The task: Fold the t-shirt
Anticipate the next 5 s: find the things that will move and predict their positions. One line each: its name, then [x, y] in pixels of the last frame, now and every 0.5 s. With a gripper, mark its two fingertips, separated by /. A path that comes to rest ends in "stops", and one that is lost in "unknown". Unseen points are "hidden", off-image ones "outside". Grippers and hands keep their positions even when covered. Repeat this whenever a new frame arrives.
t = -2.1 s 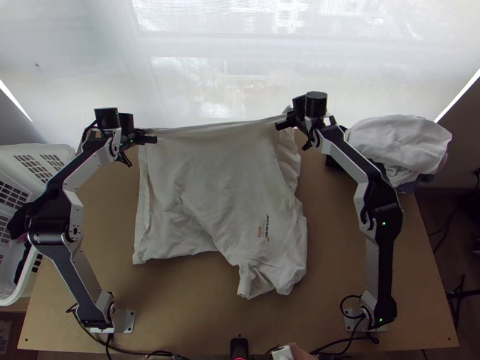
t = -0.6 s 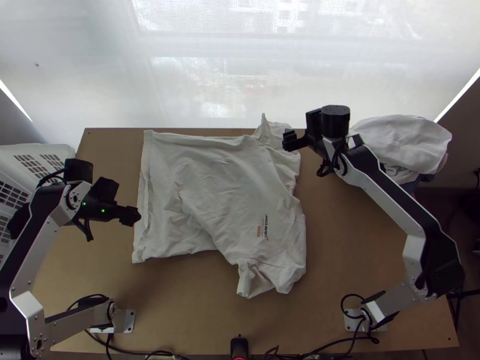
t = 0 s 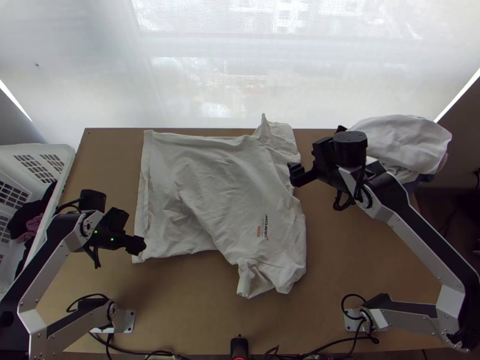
white t-shirt with orange lettering: [223, 202] [223, 202] [223, 202] [223, 201] [223, 201] [223, 201] [222, 205] [224, 213] [227, 222] stops
robot's left gripper: [127, 243]/[146, 248] [137, 252]/[145, 255] [142, 250]/[142, 250] [136, 238]/[136, 238] [133, 235]/[133, 235] [132, 235]/[132, 235] [125, 246]/[125, 246] [118, 261]/[118, 261] [122, 274]/[122, 274] [120, 270]/[120, 270] [122, 270]/[122, 270]
robot's right gripper: [285, 163]/[311, 150] [274, 188]/[298, 171] [256, 250]/[270, 223] [274, 288]/[281, 258] [282, 288]/[288, 259] [287, 271]/[288, 267] [299, 267]/[299, 267] [314, 282]/[315, 281] [321, 294]/[321, 293] [310, 264]/[310, 263] [287, 246]/[287, 245]

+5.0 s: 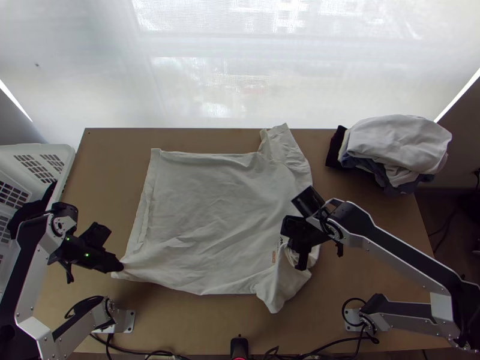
white t-shirt with orange lettering: [225, 220] [224, 219] [224, 218] [222, 211] [222, 211] [221, 211] [221, 211] [221, 212] [226, 220] [230, 228] [230, 229]
robot's left gripper: [122, 270]/[122, 270] [125, 269]/[125, 269] [126, 269]/[126, 269] [129, 270]/[129, 270] [130, 270]/[130, 270] [130, 270]/[130, 270] [129, 269]/[129, 269] [129, 268]/[129, 268] [128, 267]/[128, 267] [124, 266]/[129, 268] [113, 230]/[129, 234]
robot's right gripper: [287, 246]/[287, 245] [276, 236]/[286, 217] [304, 245]/[319, 221] [297, 221]/[317, 199] [284, 277]/[297, 254] [297, 284]/[311, 263] [292, 272]/[306, 254] [295, 251]/[296, 249] [323, 284]/[324, 283] [326, 315]/[331, 294] [314, 288]/[325, 263]

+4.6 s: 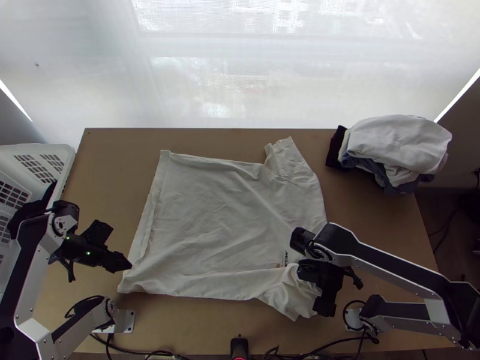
white t-shirt with orange lettering: [230, 229] [230, 229] [230, 229] [230, 229] [230, 229] [230, 229] [231, 228] [231, 228] [230, 221] [226, 209] [223, 198]
robot's left gripper: [122, 265]/[131, 268] [114, 217]/[131, 221] [135, 160]/[153, 162] [149, 148]/[166, 149] [163, 152]/[174, 152] [171, 155]/[171, 155] [167, 157]/[167, 157] [166, 157]/[166, 157] [159, 149]/[159, 149] [156, 140]/[156, 140] [155, 130]/[155, 130]
robot's right gripper: [324, 317]/[331, 292] [313, 276]/[326, 252] [297, 209]/[318, 194] [282, 178]/[303, 167] [287, 166]/[308, 157] [287, 154]/[308, 146] [282, 149]/[299, 143] [287, 141]/[288, 140] [284, 120]/[285, 120] [287, 111]/[287, 111] [290, 102]/[291, 102]

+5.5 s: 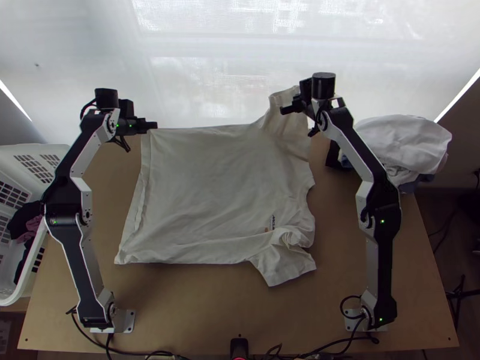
white t-shirt with orange lettering: [222, 192] [222, 199] [222, 206] [222, 211] [222, 215] [221, 218] [221, 220] stops
robot's left gripper: [149, 126]/[149, 126] [147, 139]/[147, 139] [145, 149]/[145, 149] [143, 160]/[143, 160] [142, 172]/[142, 172] [141, 180]/[141, 180] [137, 184]/[137, 184] [135, 186]/[135, 186] [135, 194]/[135, 194] [134, 205]/[134, 205] [123, 209]/[143, 211]
robot's right gripper: [296, 94]/[296, 94] [300, 111]/[301, 111] [304, 133]/[304, 133] [306, 161]/[306, 161] [306, 186]/[306, 186] [305, 198]/[306, 198] [304, 206]/[304, 206] [298, 210]/[298, 210] [296, 212]/[296, 211] [297, 214]/[298, 213] [288, 215]/[310, 202]

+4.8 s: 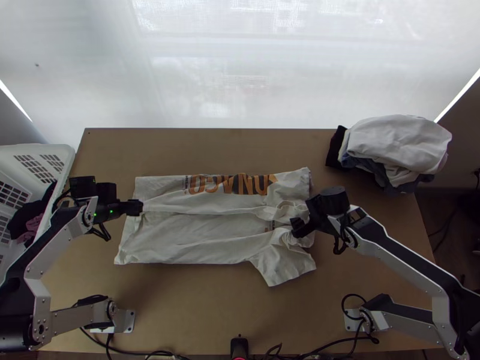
white t-shirt with orange lettering: [221, 223] [221, 223] [221, 223] [221, 223] [222, 222] [222, 222] [222, 222] [222, 220] [221, 217] [221, 211] [219, 205]
robot's left gripper: [126, 205]/[143, 205] [119, 233]/[138, 237] [119, 255]/[136, 261] [129, 261]/[129, 261] [129, 256]/[129, 256] [129, 253]/[129, 253] [130, 253]/[130, 253] [129, 252]/[129, 252] [125, 242]/[125, 242] [122, 226]/[122, 226] [121, 203]/[121, 203]
robot's right gripper: [289, 219]/[307, 208] [292, 212]/[315, 199] [302, 220]/[325, 206] [300, 262]/[318, 240] [292, 287]/[301, 260] [290, 286]/[296, 259] [290, 279]/[292, 265] [290, 266]/[290, 265] [289, 244]/[289, 244] [295, 221]/[295, 221] [295, 200]/[295, 200]

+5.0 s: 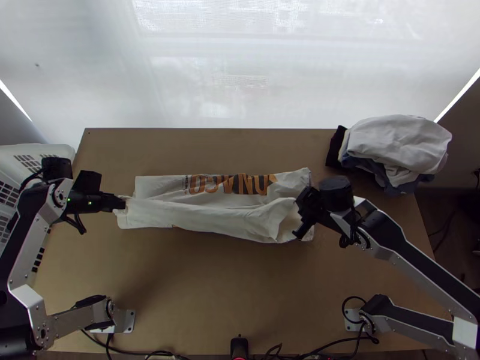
white t-shirt with orange lettering: [219, 205] [220, 203] [222, 200] [223, 197] stops
robot's left gripper: [121, 203]/[121, 203] [131, 187]/[131, 187] [137, 177]/[137, 177] [139, 177]/[139, 177] [141, 178]/[141, 178] [142, 180]/[142, 180] [126, 183]/[145, 182] [120, 190]/[141, 189] [128, 196]/[148, 195] [134, 198]/[154, 197] [141, 201]/[158, 201]
robot's right gripper: [295, 200]/[295, 200] [296, 179]/[296, 179] [299, 164]/[299, 164] [296, 157]/[296, 157] [294, 154]/[294, 154] [291, 155]/[292, 154] [280, 146]/[301, 132] [269, 158]/[290, 141] [252, 190]/[270, 171] [250, 205]/[266, 187] [252, 208]/[268, 191]

